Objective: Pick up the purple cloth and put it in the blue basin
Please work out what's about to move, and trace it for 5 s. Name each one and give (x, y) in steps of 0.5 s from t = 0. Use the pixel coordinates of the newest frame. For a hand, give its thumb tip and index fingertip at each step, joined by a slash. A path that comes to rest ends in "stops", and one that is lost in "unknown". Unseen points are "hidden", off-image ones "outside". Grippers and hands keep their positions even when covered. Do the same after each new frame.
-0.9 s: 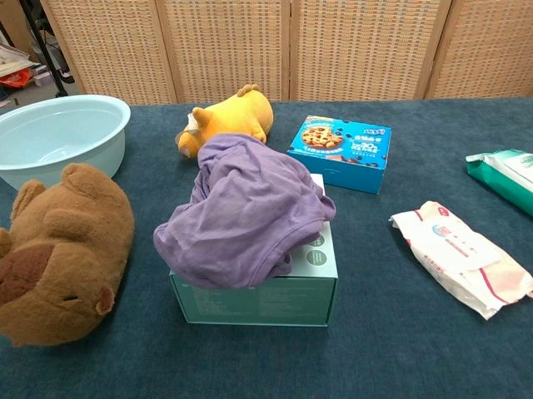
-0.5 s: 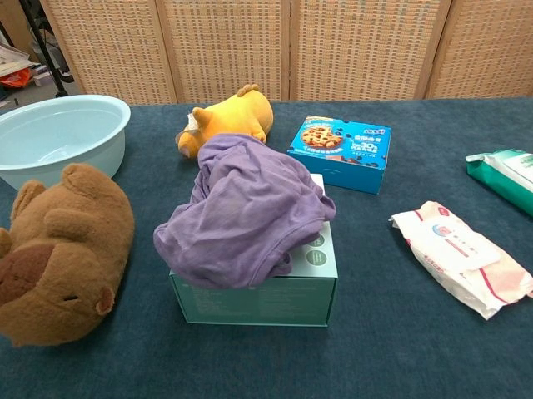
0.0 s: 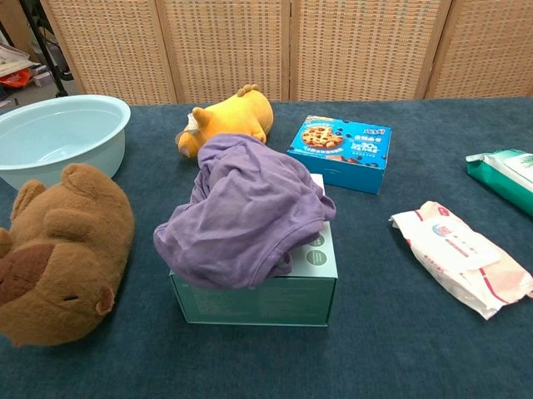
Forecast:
purple cloth: (242, 214) (242, 214) (242, 214) (242, 214) (242, 214) (244, 218) (244, 222) (237, 206) (188, 125) (68, 71) (6, 52)
robot hand: outside outside (0, 170)/(74, 58) (74, 194)/(159, 91) (153, 219)/(238, 125) (194, 243)/(275, 153) (216, 240)/(271, 174) (222, 213)/(254, 169) (197, 144)/(227, 98) outside outside

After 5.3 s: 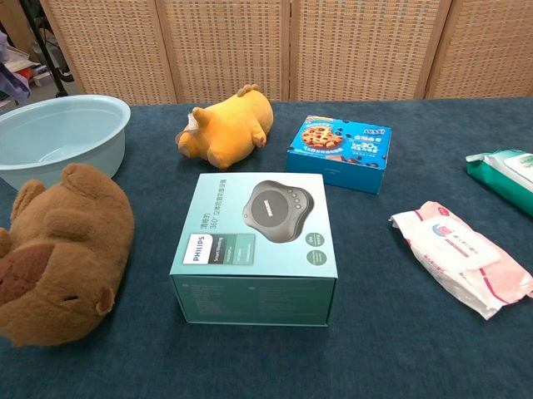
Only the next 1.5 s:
purple cloth: (0, 58) (22, 130) (30, 133) (30, 133)

